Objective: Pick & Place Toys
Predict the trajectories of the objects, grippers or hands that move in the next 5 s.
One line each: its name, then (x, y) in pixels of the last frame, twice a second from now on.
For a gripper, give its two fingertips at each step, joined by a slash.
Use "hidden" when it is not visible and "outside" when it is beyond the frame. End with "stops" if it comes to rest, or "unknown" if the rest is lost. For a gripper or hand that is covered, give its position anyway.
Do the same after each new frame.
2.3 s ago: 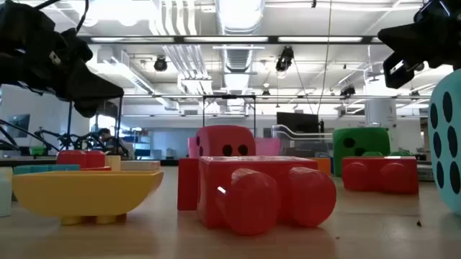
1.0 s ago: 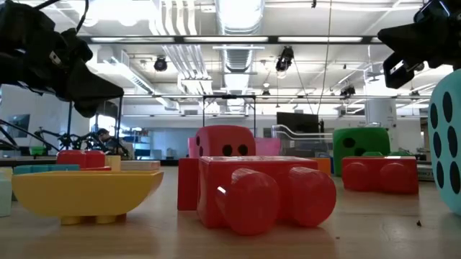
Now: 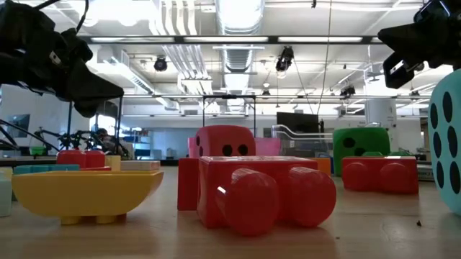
robot's left gripper: (122, 94)/(121, 93) (122, 95)/(121, 93) (125, 84)/(124, 82) (128, 89)/(128, 85) (131, 51)/(131, 47) (127, 79)/(129, 75) (115, 124)/(130, 111) (100, 153)/(120, 143) (94, 168)/(115, 163) (100, 171)/(120, 168) (102, 174)/(115, 173)
robot's right gripper: (380, 34)/(380, 34) (380, 34)/(380, 34) (380, 34)/(380, 34) (379, 30)/(378, 31) (366, 27)/(366, 27) (363, 9)/(363, 10) outside (353, 6)/(353, 6) (353, 4)/(353, 5) (352, 6)/(352, 6) (351, 7)/(350, 8)

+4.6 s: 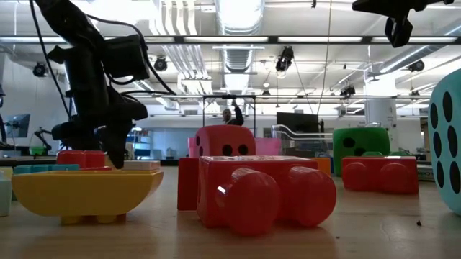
small yellow wooden block: (113, 163) hidden (113, 158) (176, 108) (210, 119) hidden hidden hidden hidden hidden hidden
robot's left gripper: (99, 173)/(118, 170) (105, 174)/(116, 172) (116, 165)/(127, 161) (180, 115)/(188, 111) (219, 127)/(227, 123) (230, 141)/(237, 137) (229, 141)/(237, 137) (223, 154)/(230, 151) (211, 160)/(218, 159) (206, 166)/(212, 165) (206, 165)/(220, 162)

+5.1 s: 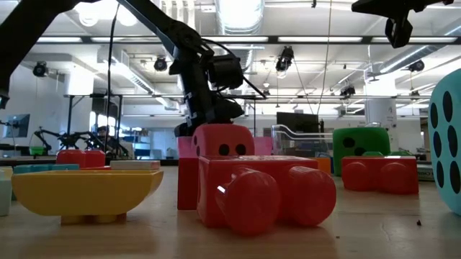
robot's left gripper: (208, 163)/(222, 160) (202, 137)/(214, 133) (164, 103)/(174, 96) (106, 111)/(114, 103) (78, 118)/(84, 110) (75, 120)/(82, 113) (76, 120)/(82, 113) (76, 120)/(83, 113) (76, 123)/(84, 115) (74, 149)/(74, 149) (73, 163)/(64, 162)

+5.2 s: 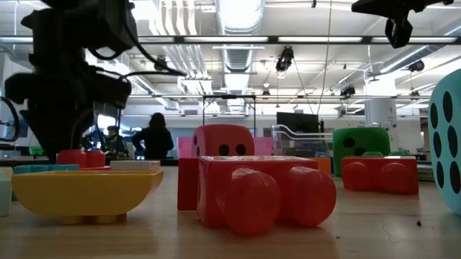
robot's left gripper: (68, 172)/(59, 174) (69, 183)/(62, 187) (71, 178)/(68, 181) (116, 134)/(121, 130) (188, 110)/(193, 107) (213, 138)/(218, 137) (211, 158)/(217, 158) (213, 158)/(218, 158) (215, 158)/(218, 158) (214, 159)/(216, 159) (211, 161)/(212, 162)

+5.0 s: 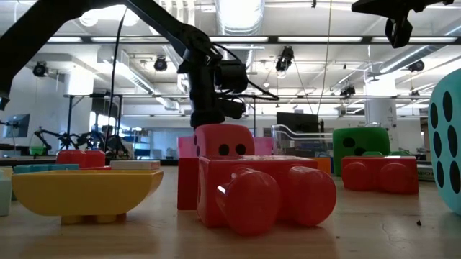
red toy brick: (83, 166) (83, 166) (83, 166) (83, 166) (83, 166) (83, 166) (83, 166) (82, 166) (86, 166) (86, 166) (96, 152)
robot's left gripper: (211, 161)/(212, 162) (205, 167)/(205, 168) (208, 160)/(209, 161) (195, 133)/(204, 133) (158, 109)/(174, 106) (118, 112)/(137, 110) (80, 123)/(102, 120) (61, 152)/(86, 151) (77, 174)/(105, 171) (80, 184)/(93, 184) (91, 172)/(104, 170)

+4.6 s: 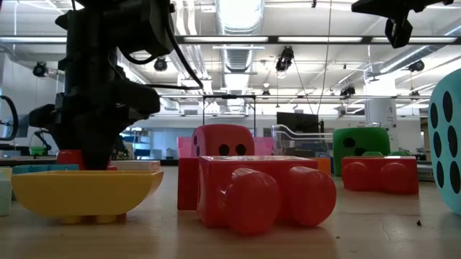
red toy brick: (85, 166) (99, 149) (134, 135) (169, 122) (204, 108) (207, 128) hidden hidden hidden hidden hidden
robot's left gripper: (82, 184)/(94, 184) (98, 161)/(111, 158) (151, 108)/(162, 104) (179, 97)/(188, 93) (203, 116)/(210, 113) (211, 140)/(218, 139) (211, 154)/(218, 153) (208, 157)/(215, 157) (205, 157)/(217, 156) (206, 143)/(221, 140) (207, 87)/(220, 79)
robot's right gripper: (351, 9)/(351, 9) (351, 9)/(351, 9) (351, 9)/(351, 9) (351, 9)/(351, 9) (350, 8)/(350, 8) (350, 8)/(350, 8) (350, 8)/(350, 8) (351, 8)/(351, 8) (351, 8)/(351, 8) (350, 8)/(350, 8) outside

